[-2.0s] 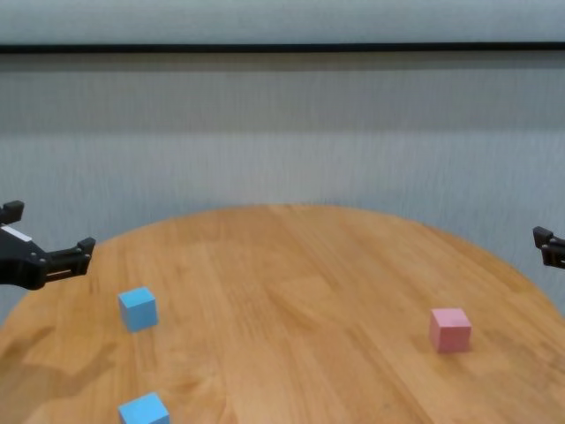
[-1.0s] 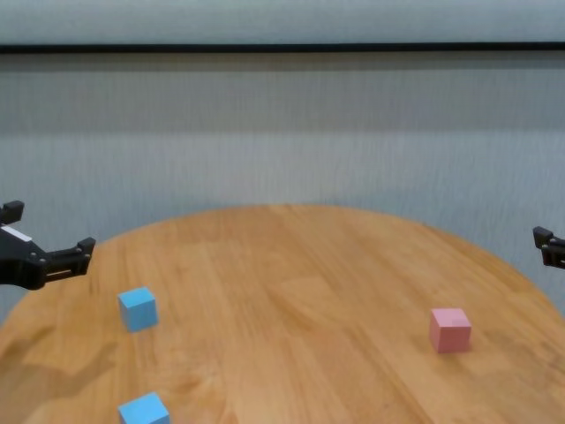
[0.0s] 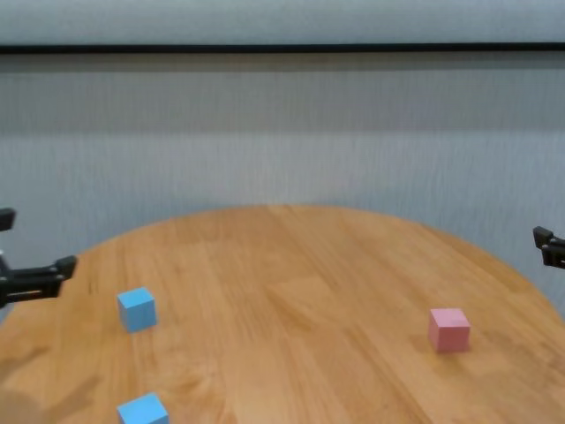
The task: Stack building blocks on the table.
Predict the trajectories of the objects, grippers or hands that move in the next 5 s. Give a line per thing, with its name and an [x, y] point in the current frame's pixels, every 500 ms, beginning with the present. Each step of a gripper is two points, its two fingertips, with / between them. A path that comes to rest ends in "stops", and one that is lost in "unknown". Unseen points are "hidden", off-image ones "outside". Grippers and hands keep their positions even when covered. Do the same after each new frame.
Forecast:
robot's left gripper: [17, 207]/[76, 252] [42, 256]/[91, 310] [84, 311]/[130, 372] [108, 322]/[152, 387] [125, 337]/[167, 406] [136, 353]/[177, 422] [140, 360]/outside [138, 363]/outside [138, 364]/outside [138, 367]/outside [140, 371]/outside

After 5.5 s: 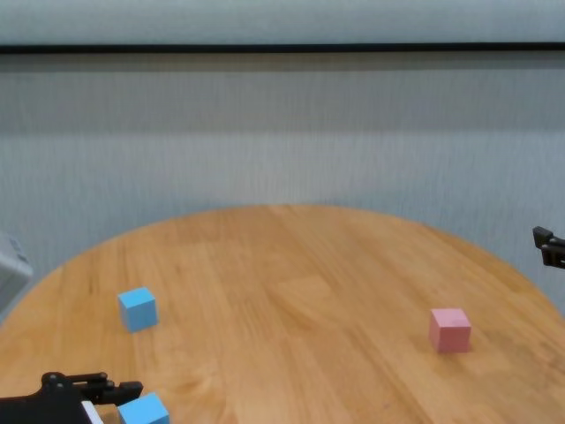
blue cube: [145, 420] [171, 359] [198, 299] [231, 248] [268, 236] [288, 260] [292, 275] [287, 283] [283, 292] [277, 296] [275, 298]
robot's left gripper: [143, 378]/[171, 421] [150, 375]/[168, 402] [184, 302]/[202, 322] [232, 223]/[251, 239] [266, 218]/[285, 233] [285, 243]/[304, 257] [288, 257]/[306, 270] [281, 264]/[299, 277] [278, 274]/[295, 287] [274, 274]/[294, 289] [257, 246]/[290, 269]

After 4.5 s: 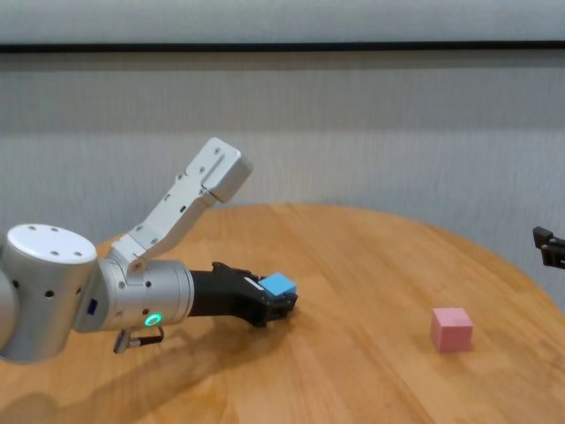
robot's left gripper: [274, 274]/[294, 289] [257, 246]/[290, 269] [206, 228]/[249, 261] [172, 234]/[215, 271] [174, 235]/[217, 272] stops
robot's right gripper: [531, 235]/outside [531, 235]/outside [531, 235]/outside [529, 236]/outside [516, 238]/outside [486, 254]/[552, 244] [445, 281]/[509, 272] [424, 302]/[488, 293] [414, 312]/[477, 305] [407, 317]/[470, 309] [401, 318]/[462, 310]

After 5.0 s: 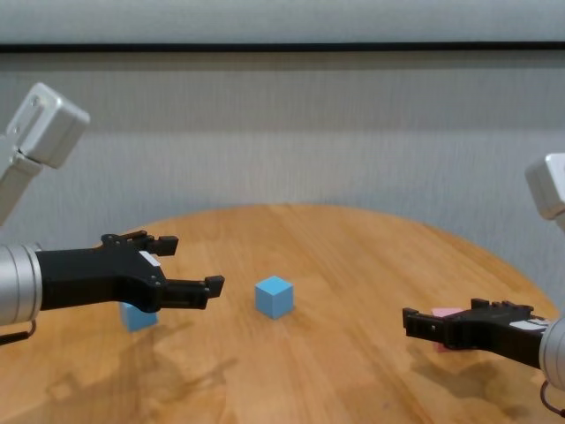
pink cube: [450, 330] [450, 330] [450, 330] [450, 330] [445, 330] [439, 319] [418, 235] [378, 239] [338, 243] [298, 246] [282, 257]
robot's right gripper: [401, 318]/[462, 310] [396, 323]/[457, 315] [396, 324]/[456, 316] [400, 325]/[451, 319] [410, 324]/[442, 321] [408, 304]/[431, 300] [381, 244]/[400, 237] [334, 225]/[353, 218] [289, 236]/[307, 229] [267, 247]/[284, 239] [254, 257]/[271, 248]

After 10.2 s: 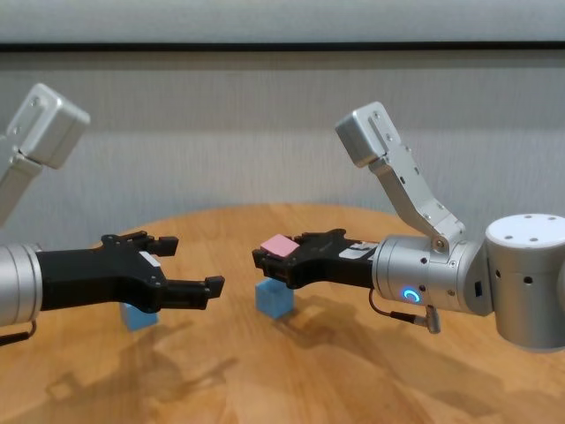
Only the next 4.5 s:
pink cube: [280, 257] [280, 257] [280, 257] [282, 255] [284, 254] [269, 245] [276, 235] [270, 229] [270, 244] [269, 258]
robot's right gripper: [252, 259]/[269, 249] [252, 259]/[269, 249] [252, 259]/[269, 249] [260, 250]/[277, 241] [257, 248]/[275, 240] [244, 244]/[262, 236] [244, 236]/[262, 228] [241, 231]/[260, 224] [242, 245]/[263, 238] [243, 261]/[263, 253]

